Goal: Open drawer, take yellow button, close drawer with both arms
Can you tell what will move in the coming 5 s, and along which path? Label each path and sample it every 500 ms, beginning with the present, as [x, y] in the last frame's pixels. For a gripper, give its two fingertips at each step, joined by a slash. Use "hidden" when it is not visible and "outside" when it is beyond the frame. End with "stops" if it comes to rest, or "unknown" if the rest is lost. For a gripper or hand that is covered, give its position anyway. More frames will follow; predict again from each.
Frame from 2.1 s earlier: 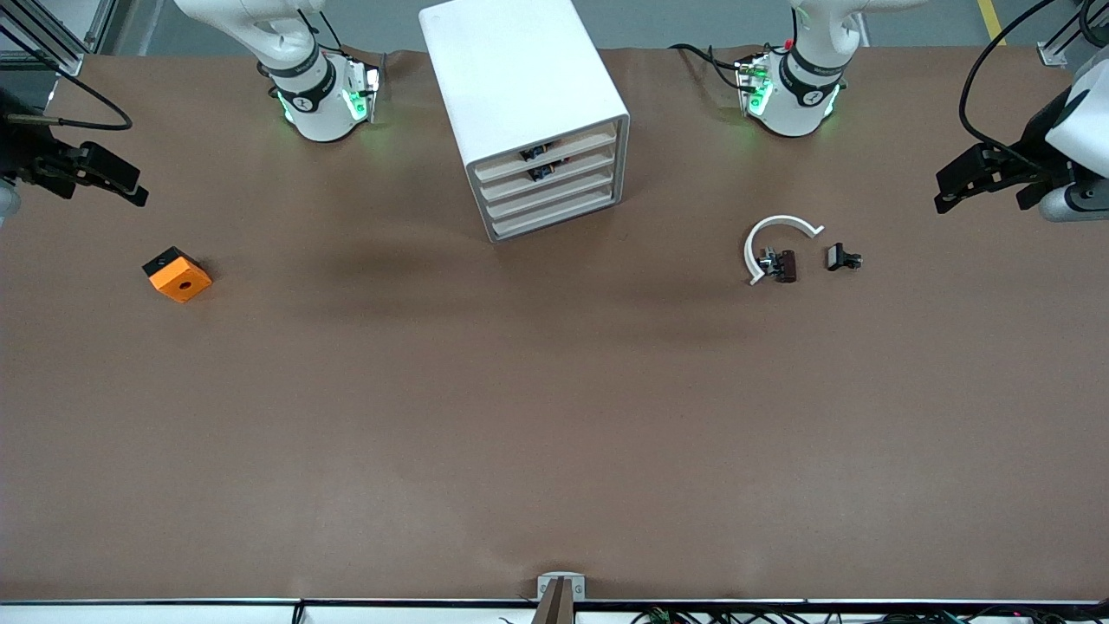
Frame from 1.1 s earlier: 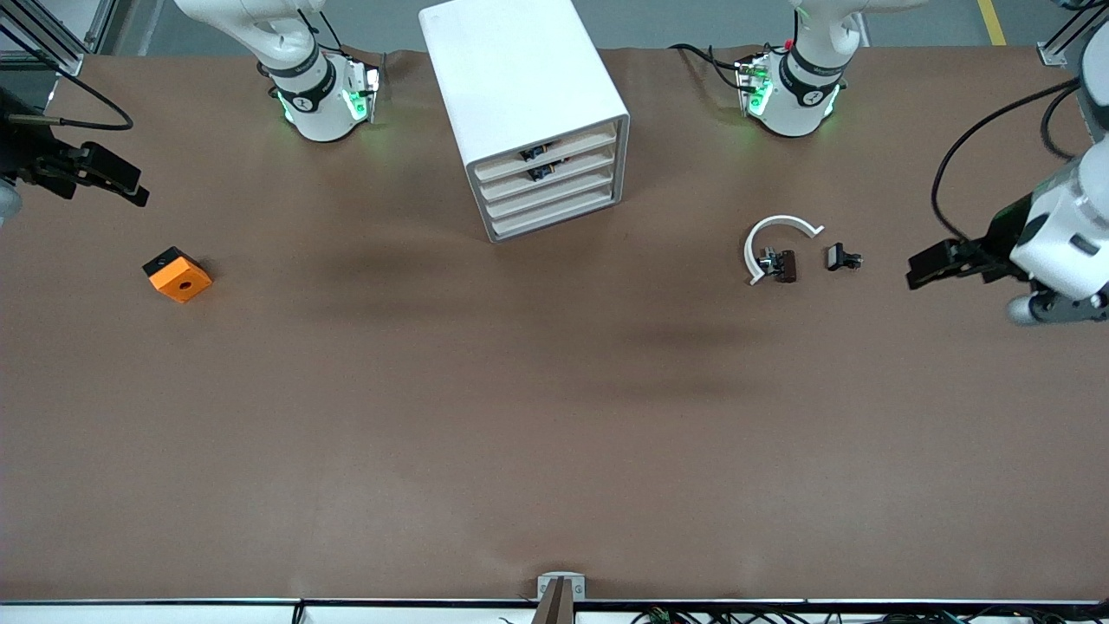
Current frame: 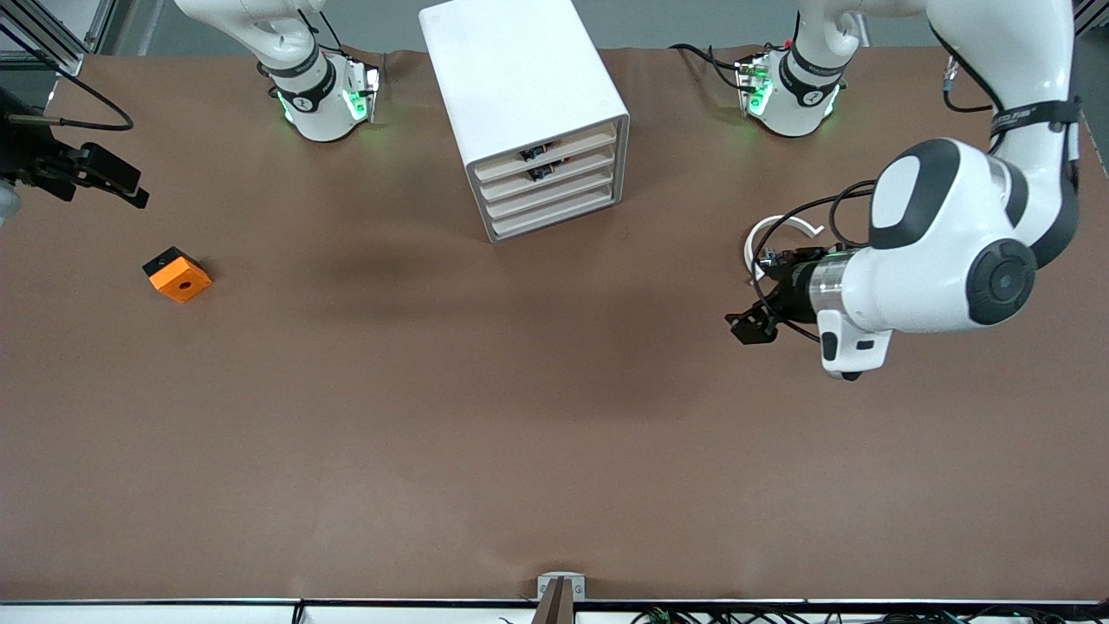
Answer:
robot's left gripper: [732, 320]/[768, 276] [706, 321]/[721, 265] [703, 273]/[720, 218] [679, 224]/[705, 171] [661, 230]/[684, 181] [658, 233]/[680, 187] [657, 222]/[679, 177] [627, 206]/[638, 171] [589, 195]/[592, 168] [569, 185]/[570, 170] [558, 171]/[558, 156]
robot's right gripper: [75, 195]/[143, 202] [74, 195]/[142, 202] [71, 195]/[138, 202] [77, 203]/[143, 210] [77, 204]/[143, 211] [77, 204]/[143, 211] [77, 204]/[143, 211] [77, 204]/[143, 212] [54, 210]/[122, 219] [61, 226]/[129, 234] [197, 224]/[268, 214]

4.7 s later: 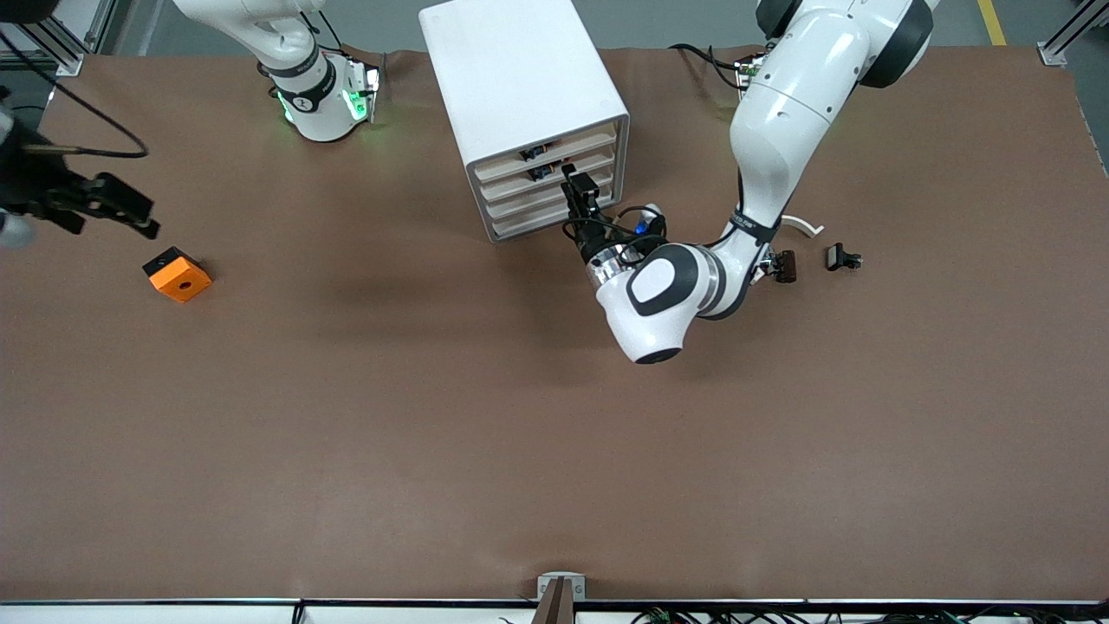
white top drawer: [527, 94] [527, 94] [527, 94] [539, 122] [553, 151] [565, 178] [565, 190] stops
yellow push button with black body: [539, 149] [539, 149] [539, 149] [552, 169] [565, 189] [577, 211] [577, 225] stops
robot's left gripper: [565, 181]/[566, 165] [558, 167]/[558, 153] [559, 163]/[560, 152] [560, 158]/[560, 153] [585, 201]/[585, 195] [602, 232]/[602, 226] [617, 255]/[619, 235] [649, 295]/[657, 252] [715, 319]/[728, 265] [771, 335]/[795, 280] [794, 358]/[829, 314]
robot's right gripper: [87, 228]/[156, 232] [249, 223]/[316, 211] [307, 231]/[372, 215] [315, 239]/[380, 218] [301, 253]/[364, 237] [410, 200]/[465, 223] [485, 196]/[523, 236] [515, 212]/[546, 256] [543, 210]/[575, 250] stops

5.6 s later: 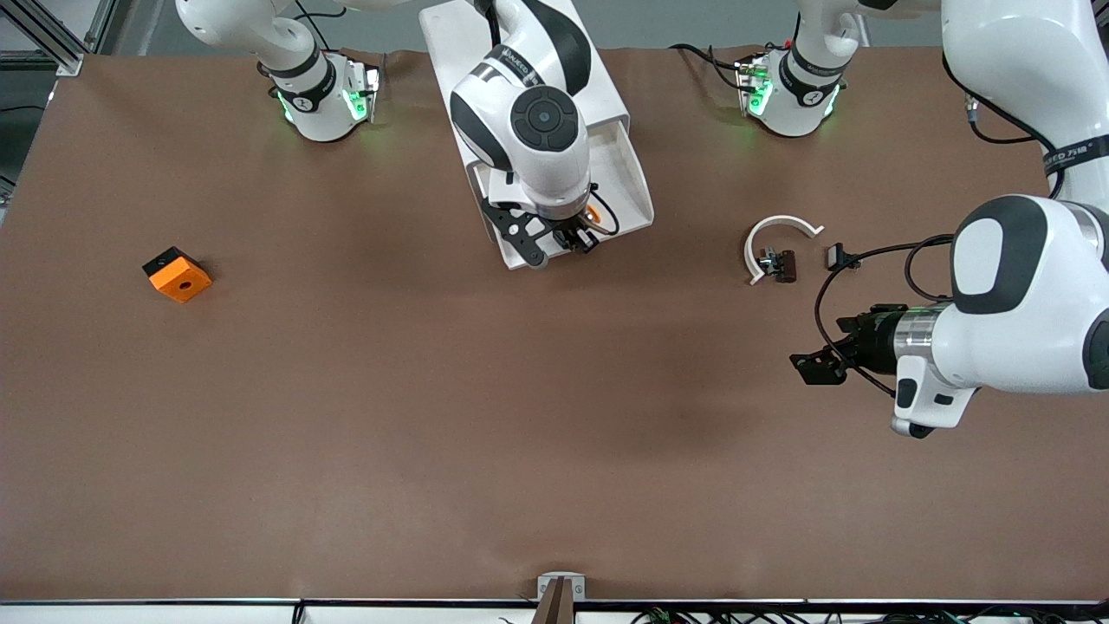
yellow push button with black body: [577, 227] [573, 221] [534, 195] [408, 191] [267, 239] [215, 285] [213, 297] [222, 301] [231, 308] [238, 316] [241, 319]
robot's left gripper: [795, 361]/[838, 327] [811, 345]/[863, 318] [794, 336]/[849, 315] [771, 328]/[831, 317] [749, 337]/[809, 329] [718, 361]/[775, 354] [700, 371]/[756, 365] [683, 367]/[738, 364] [629, 338]/[681, 332] [601, 299]/[652, 292] [580, 278]/[631, 274]
robot's right gripper: [559, 228]/[574, 244] [556, 225]/[571, 241] [527, 193]/[545, 209] [392, 207]/[417, 215] [254, 260]/[282, 260] [205, 304]/[230, 301] [206, 313]/[230, 311] [214, 317]/[235, 316] [218, 320]/[238, 320] [226, 329]/[245, 329] [215, 328]/[254, 329]

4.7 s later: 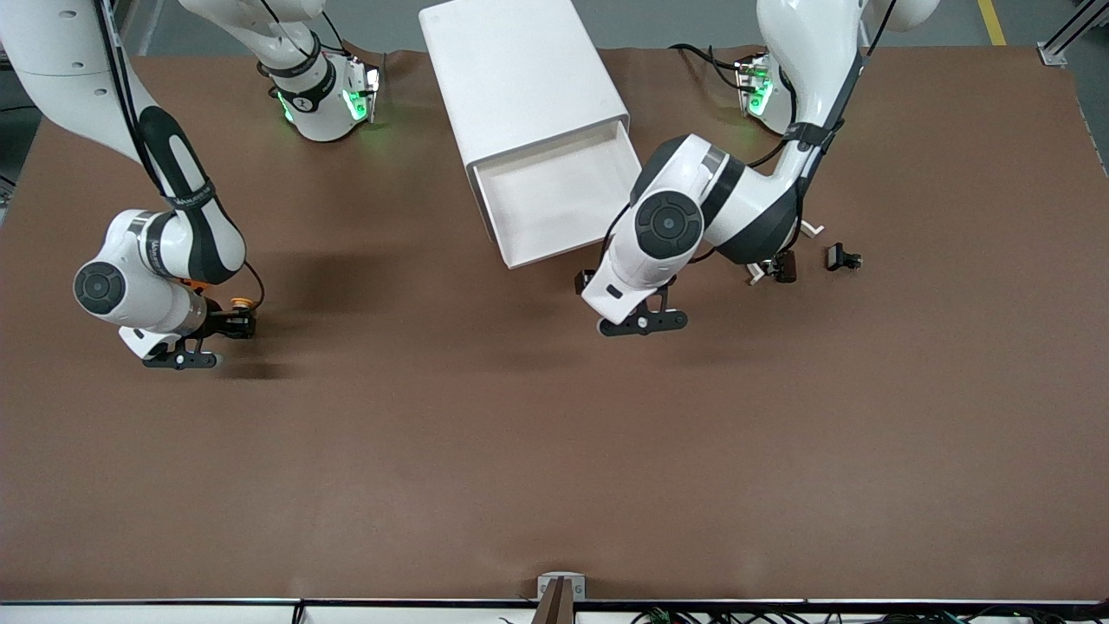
white top drawer: [561, 189] [561, 189] [555, 174] [546, 150] [538, 125] [528, 96] stops
robot's left gripper: [592, 290]/[643, 285] [569, 266]/[620, 263] [553, 246]/[602, 243] [534, 224]/[584, 222] [517, 204]/[565, 202] [508, 191]/[555, 188] [505, 185]/[552, 182] [514, 209]/[561, 203] [595, 303]/[643, 287] [717, 342]/[769, 329] [809, 333]/[868, 324]
robot's right gripper: [225, 329]/[247, 330] [210, 327]/[254, 327] [204, 311]/[250, 316] [203, 281]/[254, 287] [161, 247]/[218, 255] [112, 241]/[176, 251] [94, 237]/[162, 246] [78, 239]/[148, 245] [56, 237]/[126, 244] [41, 237]/[110, 244] [46, 238]/[116, 244]

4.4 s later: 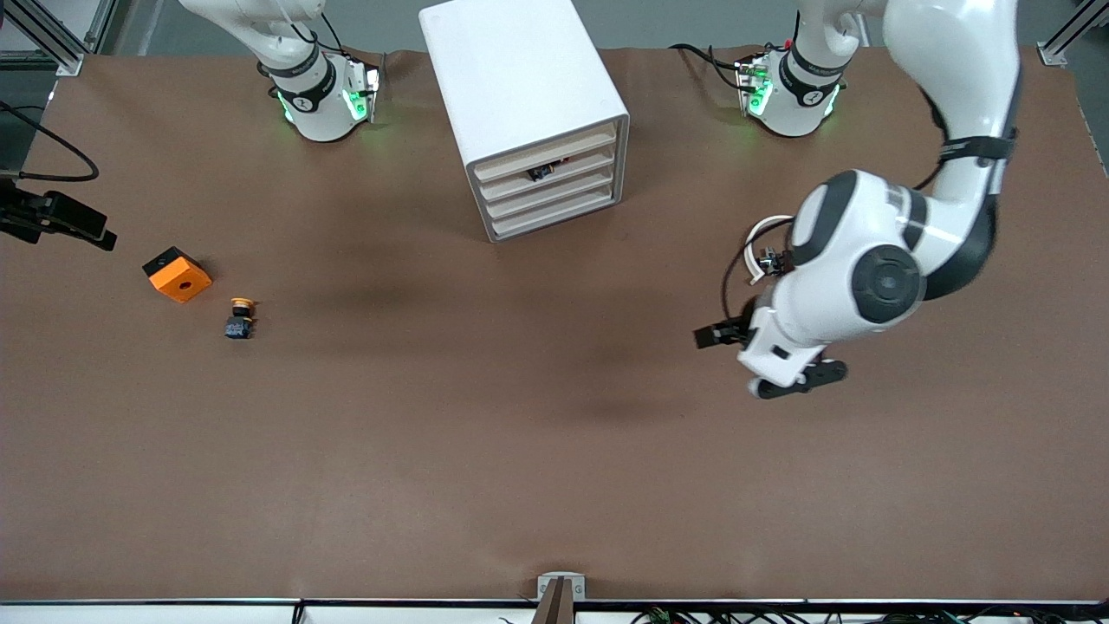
robot's left gripper: [703, 340]/[755, 327] [798, 337]/[855, 328] [902, 308]/[972, 305] [960, 284]/[1034, 278] [1003, 240]/[1083, 233] [1004, 217]/[1085, 211] [979, 172]/[1053, 169] [944, 170]/[1017, 167] [936, 175]/[1009, 173] [946, 177]/[1018, 172] [946, 177]/[1019, 172]

